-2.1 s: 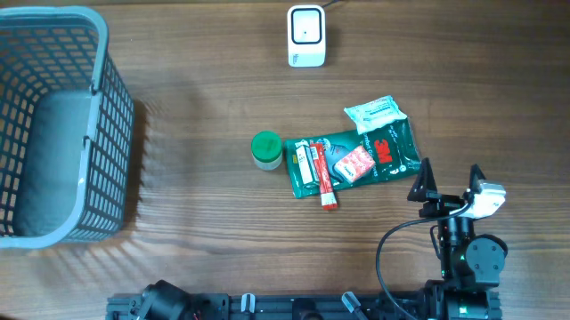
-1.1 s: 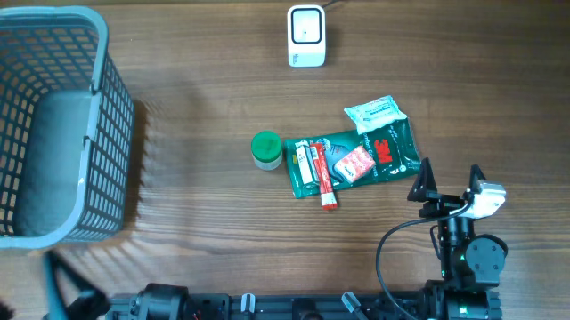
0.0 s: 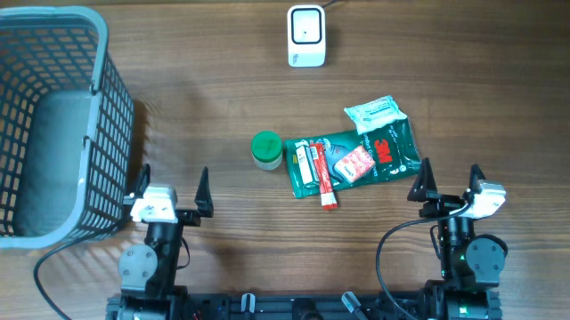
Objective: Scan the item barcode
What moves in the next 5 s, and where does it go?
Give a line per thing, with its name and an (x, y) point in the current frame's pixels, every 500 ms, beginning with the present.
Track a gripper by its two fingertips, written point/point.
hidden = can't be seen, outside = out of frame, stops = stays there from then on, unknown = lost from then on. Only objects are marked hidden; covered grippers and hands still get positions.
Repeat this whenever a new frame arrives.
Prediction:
green-lidded jar: (266, 150) (266, 150) (266, 150) (266, 150) (266, 150) (266, 150) (266, 150) (266, 150) (266, 150) (268, 156) (271, 170)
robot's right gripper: (426, 159)/(472, 165) (426, 159)/(472, 165) (426, 159)/(472, 165) (426, 159)/(472, 165) (422, 160)/(467, 164) (388, 181)/(413, 172) (411, 137)/(447, 158) (359, 121)/(389, 153) (270, 124)/(300, 156) (251, 131)/(279, 160) (257, 162)/(285, 170)

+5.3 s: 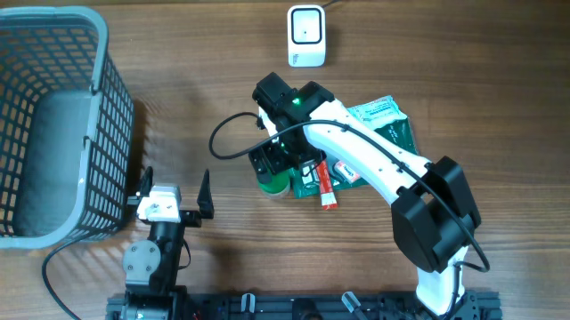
green-lidded jar: (273, 179) (272, 179) (272, 179) (272, 179) (270, 176) (263, 167) (267, 160) stops
robot's right gripper: (261, 179)/(299, 165) (258, 161)/(303, 161) (260, 173)/(301, 155) (252, 185)/(282, 157) (260, 180)/(282, 164) (249, 159)/(279, 161) (244, 150)/(286, 161) (246, 152)/(289, 160) (246, 149)/(292, 148) (247, 147)/(289, 158) (250, 157)/(280, 178)

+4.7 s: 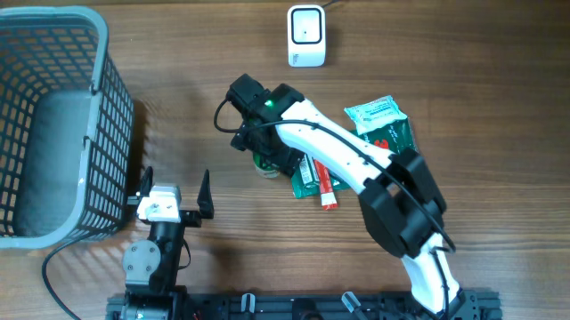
green-lidded jar: (267, 160) (265, 161) (270, 169) (280, 182) (279, 187) (276, 194) (275, 193) (283, 163) hidden hidden hidden
robot's right gripper: (246, 149)/(283, 169) (254, 159)/(275, 174) (255, 182)/(283, 184) (267, 192)/(296, 188) (270, 195)/(299, 190) (263, 208)/(291, 204) (257, 209)/(285, 207) (277, 144)/(304, 138) (280, 29)/(312, 24) (298, 7)/(327, 4) (298, 32)/(326, 26)

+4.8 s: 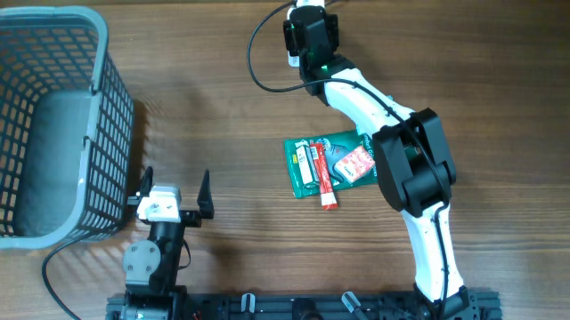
green-lidded jar: hidden hidden (504, 86) (541, 75) hidden (543, 79) (546, 84) (543, 78) stops
light teal wipes packet: (375, 114) (375, 114) (375, 114) (375, 114) (375, 114) (375, 114) (373, 113) (368, 115) (371, 136) (363, 157) (344, 177)
robot's right gripper: (295, 20)/(323, 15) (357, 49)/(388, 45) (528, 88)/(555, 109) (523, 98)/(547, 128) (379, 87)/(410, 108) (352, 103)/(383, 116) (371, 109)/(401, 123) (385, 103)/(387, 104) (398, 137)/(400, 139) (372, 172)/(374, 174) (355, 186)/(357, 188)

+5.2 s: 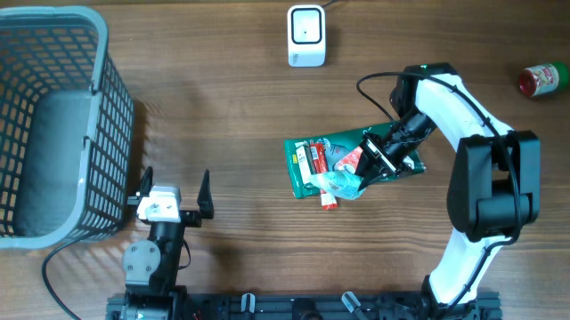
light teal wipes packet: (338, 184) (332, 187) (330, 192) (346, 93) (324, 35) (347, 39) (445, 68) (521, 101) (533, 119) (544, 136) (549, 143)
robot's right gripper: (355, 186)/(357, 188) (351, 189)/(352, 191) (351, 189)/(353, 191) (374, 69)/(376, 71) (314, 28)/(316, 30) (336, 50)/(338, 51) (524, 60)/(526, 63) (557, 121)/(558, 123) (565, 106)/outside (501, 87)/(515, 133) (359, 104)/(398, 127)

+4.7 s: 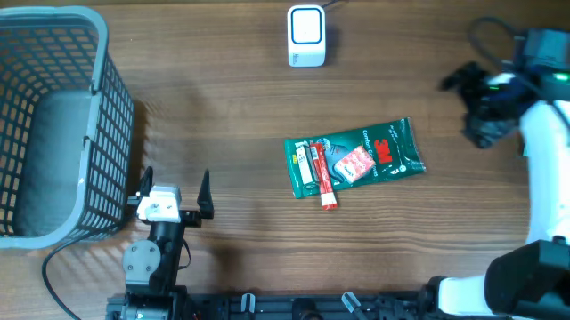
small red and white packet: (354, 164) (354, 164) (354, 164) (354, 164) (352, 165) (354, 161) (354, 162) (353, 164) (349, 163) (342, 161) (327, 160)
robot's right gripper: (431, 88)/(457, 126) (342, 115)/(383, 132) (340, 138)/(372, 146) (341, 147)/(361, 155) (352, 160)/(353, 161) (357, 122)/(359, 122) (341, 146)/(342, 146) (369, 143)/(370, 143) (339, 164)/(377, 158) (341, 144)/(358, 144) (325, 145)/(326, 146)

